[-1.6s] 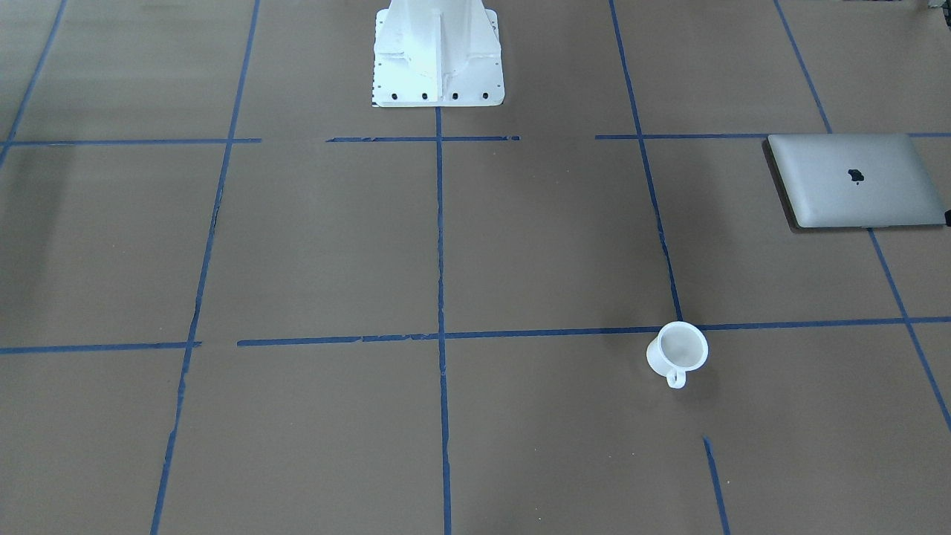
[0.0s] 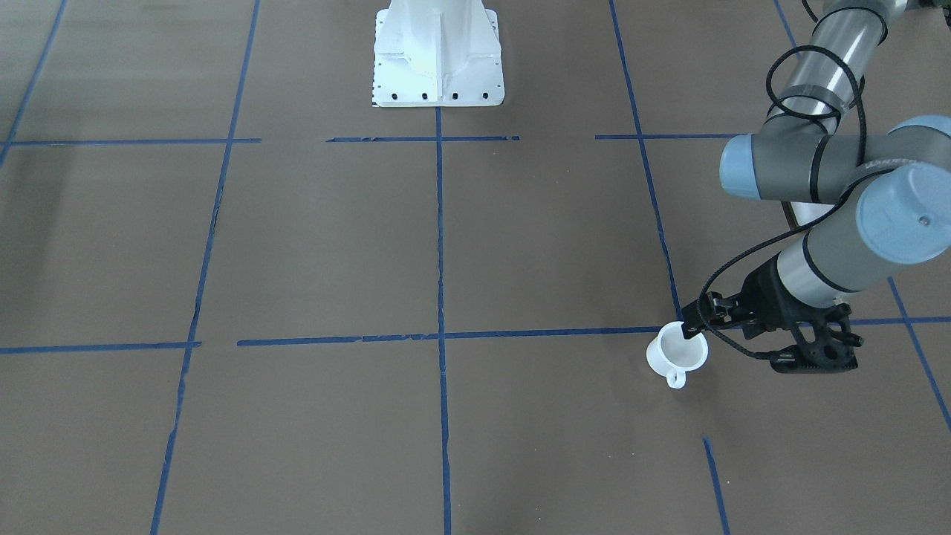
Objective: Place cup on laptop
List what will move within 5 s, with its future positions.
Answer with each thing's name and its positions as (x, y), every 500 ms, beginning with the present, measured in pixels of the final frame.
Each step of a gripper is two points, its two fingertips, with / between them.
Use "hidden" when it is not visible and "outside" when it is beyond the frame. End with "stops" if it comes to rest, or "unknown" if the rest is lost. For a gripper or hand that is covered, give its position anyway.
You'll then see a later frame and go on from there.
white cup: (678, 352) (678, 352) (678, 352) (678, 352) (678, 352) (678, 351) (697, 356) (744, 335) (808, 283) (853, 221) (888, 162)
robot's left gripper: (744, 334)/(688, 333) (726, 379)/(668, 380) (722, 390)/(666, 389) (708, 386)/(654, 384) (704, 384)/(651, 380) (694, 384)/(657, 382) (687, 387)/(678, 387) (750, 400)/(740, 400) (822, 333)/(812, 333) (882, 247)/(873, 247) (899, 192)/(890, 192)

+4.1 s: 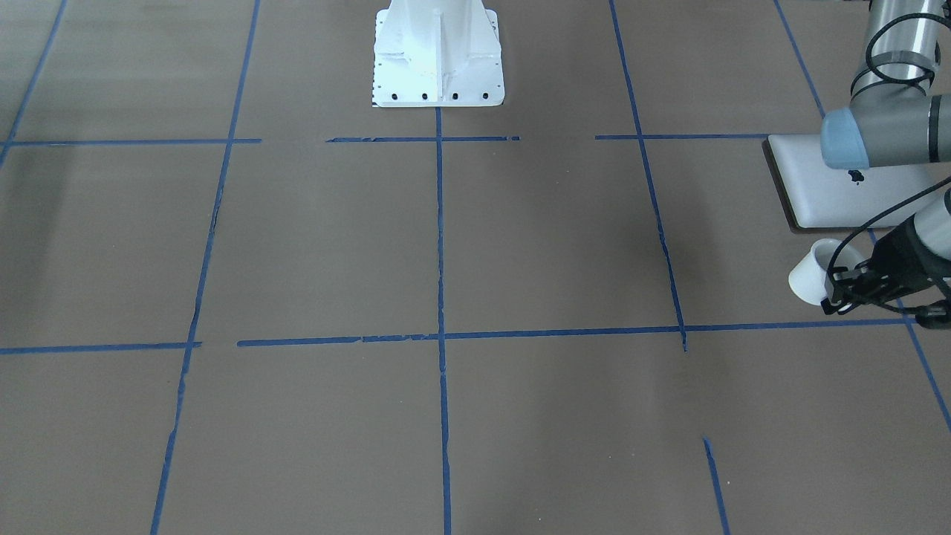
white cup: (822, 272) (861, 207) (886, 161) (879, 159) (872, 158) (863, 160) stops
robot's left gripper: (834, 313)/(825, 313) (888, 233)/(879, 233) (900, 187)/(892, 187) (900, 184)/(894, 185) (882, 184)/(875, 185) (879, 183)/(862, 184) (893, 182)/(852, 183) (893, 199)/(849, 195) outside/(917, 215) outside outside

